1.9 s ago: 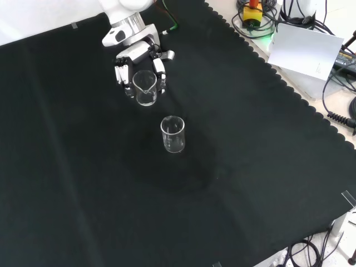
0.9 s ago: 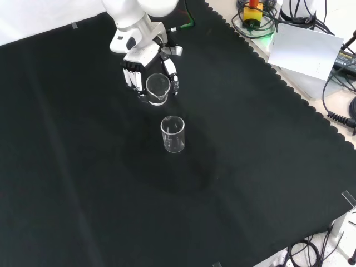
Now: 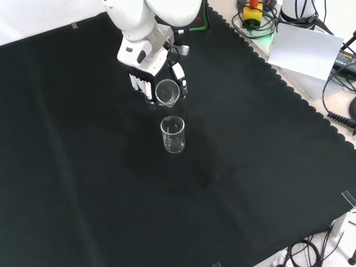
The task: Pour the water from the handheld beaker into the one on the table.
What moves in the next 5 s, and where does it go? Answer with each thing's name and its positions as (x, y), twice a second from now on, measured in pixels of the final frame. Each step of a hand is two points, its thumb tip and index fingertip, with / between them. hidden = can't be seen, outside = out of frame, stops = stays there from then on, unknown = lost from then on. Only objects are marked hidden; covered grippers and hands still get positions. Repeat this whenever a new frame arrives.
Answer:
clear glass beaker: (166, 93) (168, 95) (170, 98) (171, 99) stops
five-fingered robot hand: (184, 96)/(153, 106) (186, 98)/(155, 108) (188, 100)/(157, 112) (189, 100)/(158, 113) stops

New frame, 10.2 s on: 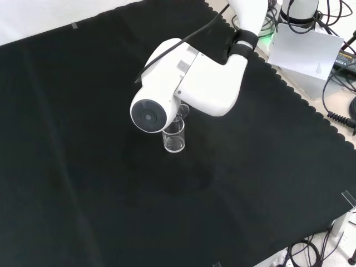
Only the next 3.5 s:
clear glass beaker: (175, 103) (175, 103) (175, 103) (175, 102) (174, 102) (172, 101) (169, 98) (164, 95)
five-fingered robot hand: (193, 103)/(162, 117) (193, 102)/(162, 116) (193, 102)/(162, 116) (193, 102)/(162, 116) (192, 102)/(161, 116) (191, 101)/(159, 116) (186, 98)/(155, 112) (182, 95)/(150, 107)

